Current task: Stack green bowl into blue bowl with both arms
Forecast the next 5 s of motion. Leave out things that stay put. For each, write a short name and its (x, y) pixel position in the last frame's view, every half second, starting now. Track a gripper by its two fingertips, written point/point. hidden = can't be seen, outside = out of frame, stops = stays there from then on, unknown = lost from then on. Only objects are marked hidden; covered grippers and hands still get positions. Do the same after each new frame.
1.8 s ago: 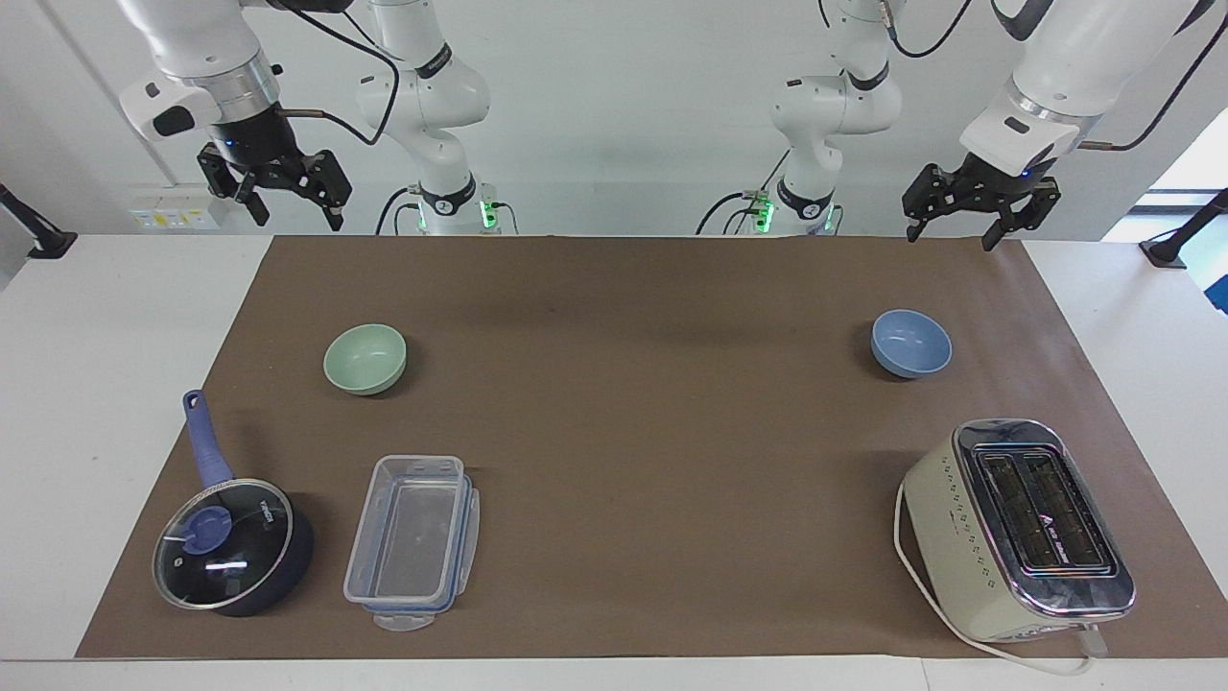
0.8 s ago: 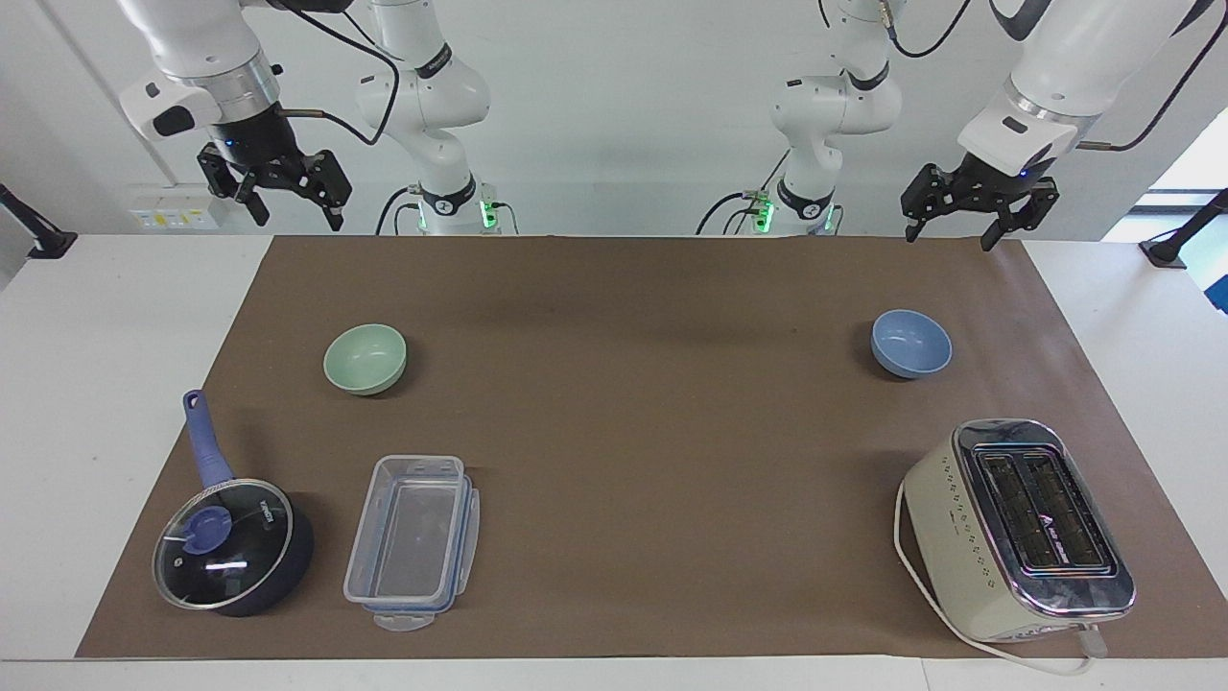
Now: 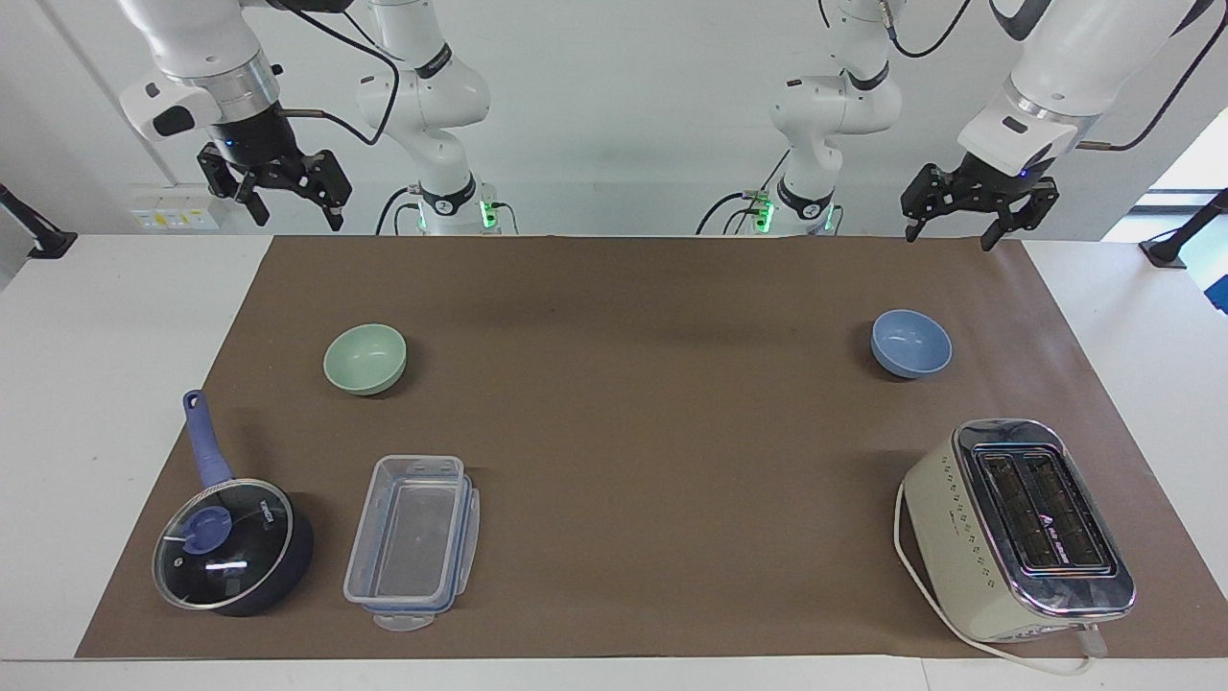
robot's left gripper: (915, 237)/(985, 244) (915, 237)/(985, 244) (915, 237)/(985, 244) (915, 237)/(985, 244) (915, 237)/(985, 244) (908, 244)/(976, 252) (930, 273)/(994, 281) (947, 299)/(1005, 310) (938, 330)/(982, 341) (938, 351)/(970, 359) (938, 357)/(958, 361)

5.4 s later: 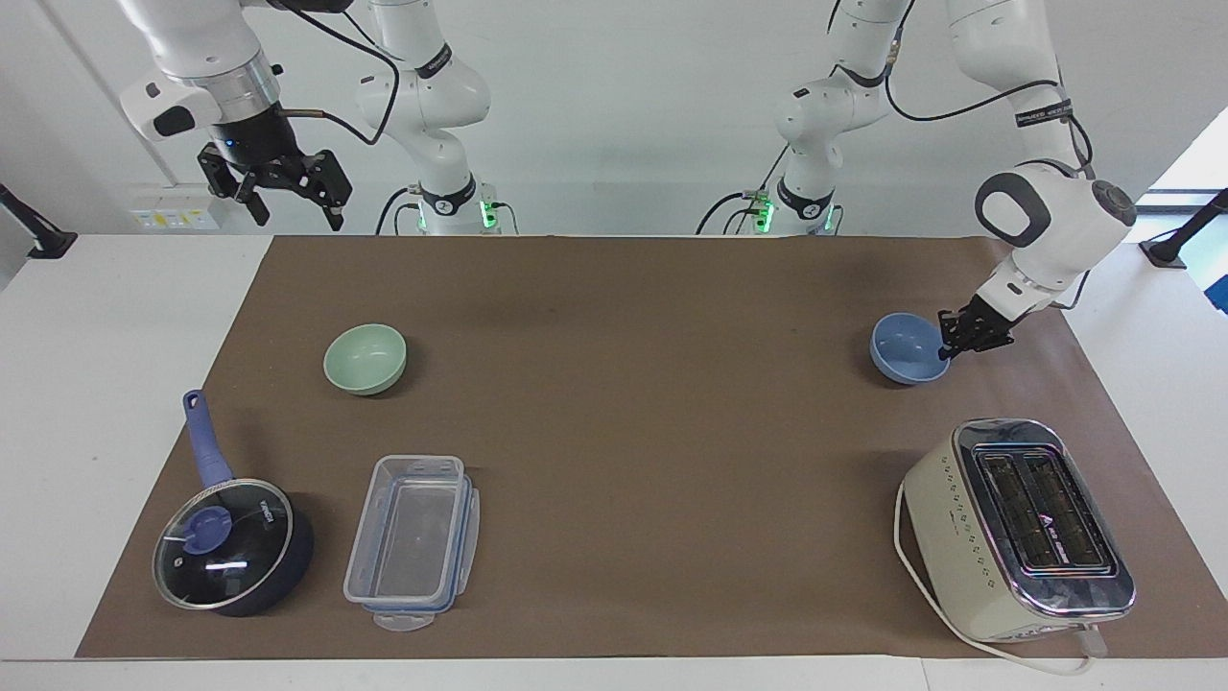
blue bowl: (909, 347) (893, 342) (836, 338) (748, 335) (691, 344) (671, 347) stops
robot's left gripper: (946, 358)/(947, 359) (940, 353)/(942, 353) (876, 351)/(878, 351) (785, 347)/(786, 347) (723, 354)/(725, 354) (705, 357)/(706, 357) (696, 356)/(708, 358) (682, 350)/(729, 358) (737, 325)/(790, 334) (841, 283)/(903, 296) (921, 247)/(992, 258)
robot's right gripper: (266, 220)/(335, 225) (267, 220)/(336, 225) (267, 221)/(337, 224) (269, 221)/(338, 224) (268, 222)/(337, 225) (257, 227)/(326, 228) (259, 229)/(327, 231) (265, 255)/(332, 254) (286, 327)/(347, 321) (300, 368)/(356, 359) (304, 375)/(356, 365)

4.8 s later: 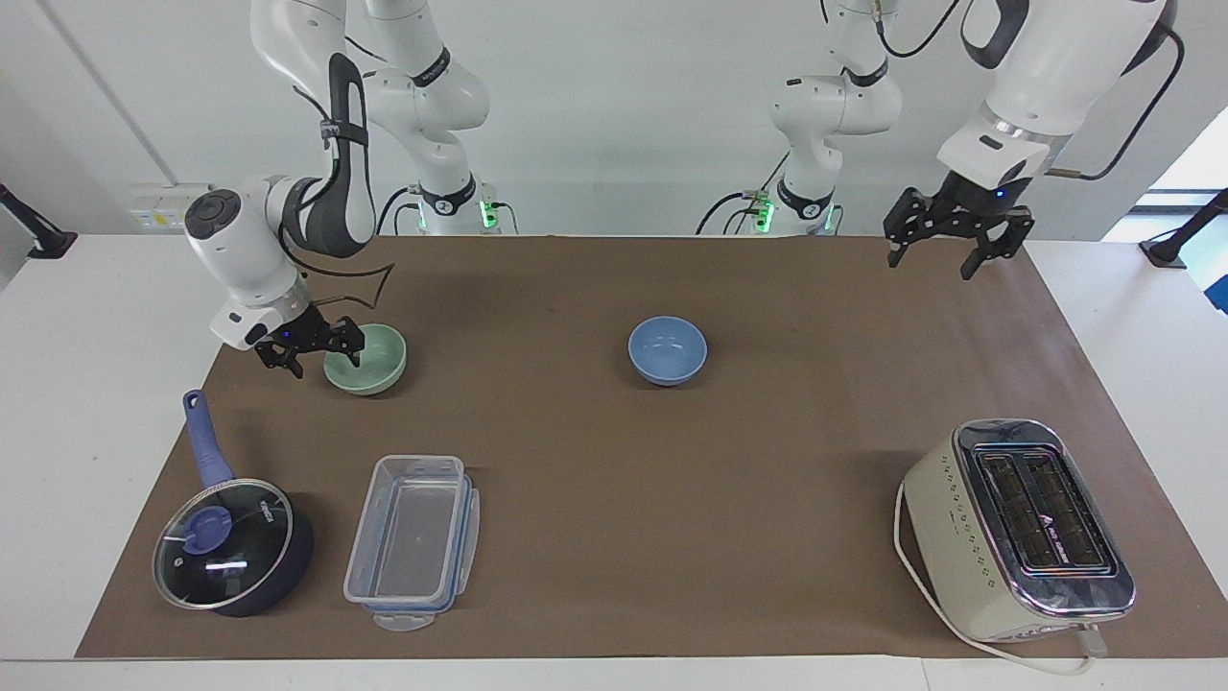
green bowl: (365, 359) (365, 359) (372, 359) (368, 336) (429, 330) (536, 325) (623, 326) (668, 335) (672, 339) stops
robot's left gripper: (901, 261)/(969, 272) (928, 256)/(999, 267) (922, 245)/(991, 260) (922, 240)/(990, 254) (927, 241)/(996, 255) stops
robot's right gripper: (302, 375)/(355, 364) (317, 376)/(349, 369) (334, 371)/(336, 371) (320, 349)/(322, 349) (385, 342)/(387, 341) (495, 330)/(498, 330) (587, 325)/(590, 325) (629, 337)/(631, 337) stops

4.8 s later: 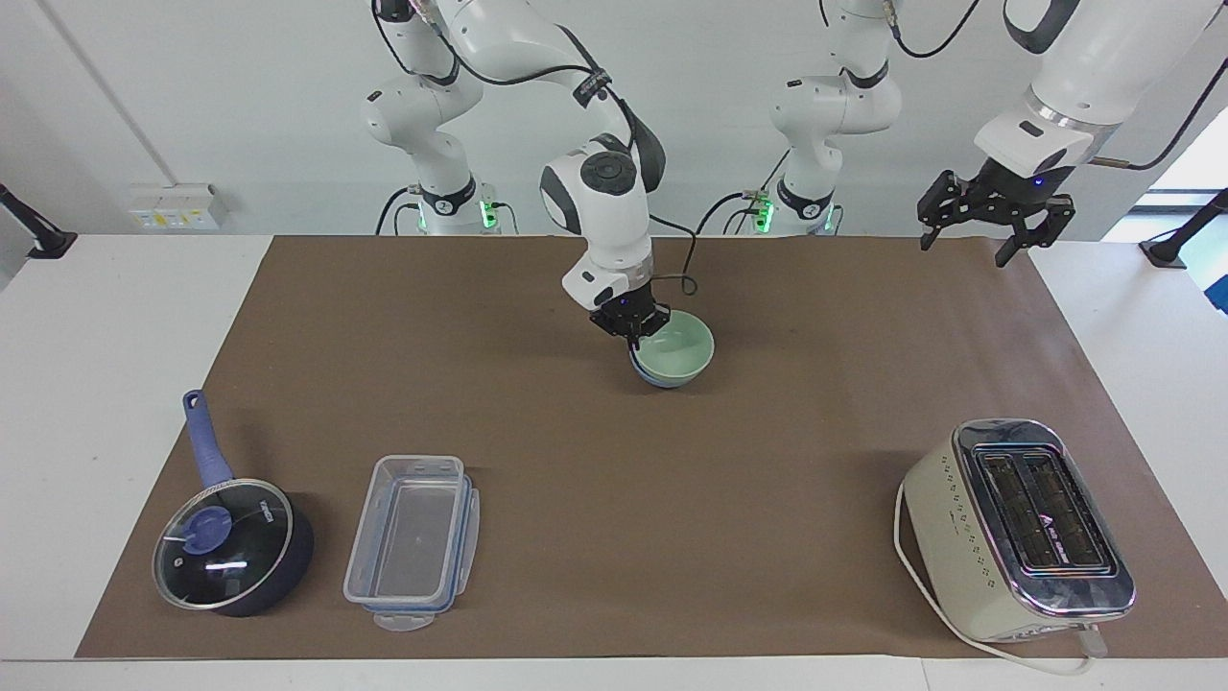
robot's right gripper: (634, 347)/(636, 347) (633, 340)/(635, 340) (631, 339)/(634, 339) (616, 339)/(647, 339) (545, 349)/(600, 351) (435, 326)/(497, 329) (340, 281)/(403, 286) (270, 269)/(331, 274) (250, 243)/(317, 248) (256, 216)/(324, 221) (257, 218)/(327, 221)

